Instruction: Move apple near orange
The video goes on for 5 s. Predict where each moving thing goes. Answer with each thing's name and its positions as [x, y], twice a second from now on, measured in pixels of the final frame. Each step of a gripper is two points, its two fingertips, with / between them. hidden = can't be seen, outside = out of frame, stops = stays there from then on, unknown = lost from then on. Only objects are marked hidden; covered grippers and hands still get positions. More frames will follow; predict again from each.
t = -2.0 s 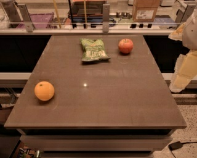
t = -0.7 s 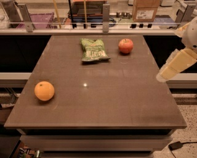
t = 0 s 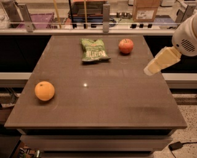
robot gripper: [147, 72]/[176, 35] [146, 68]/[180, 38] [149, 62]/[183, 40] [149, 55]/[183, 36] [148, 51]/[182, 33] [147, 48]/[181, 31] [143, 44]/[175, 30] [138, 44]/[169, 30] [132, 45]/[161, 29] [128, 46]/[154, 28] [125, 46]/[148, 29]

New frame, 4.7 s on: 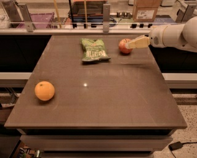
red apple: [126, 46] [126, 46] [126, 46] [126, 46] [126, 46] [126, 46] [126, 46] [125, 46] [125, 45] [124, 43] [124, 40]
robot gripper: [127, 46]/[151, 28] [125, 46]/[147, 30] [122, 47]/[143, 32] [120, 50]/[139, 33] [119, 51]/[137, 35] [118, 51]/[134, 37] [117, 50]/[129, 39] [118, 48]/[125, 39] [117, 48]/[125, 39] [117, 46]/[124, 37] [117, 43]/[124, 34]

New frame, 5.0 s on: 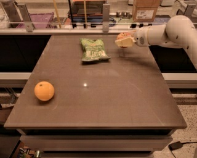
red apple: [124, 40] [120, 41] [114, 44] [107, 50] [101, 57] [95, 64] [88, 69] [82, 75] [75, 81] [73, 87] [74, 89]
robot gripper: [117, 43]/[124, 34] [112, 44]/[119, 34] [106, 48]/[113, 37] [100, 55]/[106, 42] [94, 63]/[101, 48] [87, 71]/[95, 55] [80, 77]/[88, 59] [73, 82]/[81, 64] [65, 89]/[75, 70] [62, 95]/[74, 76] [63, 97]/[75, 79]

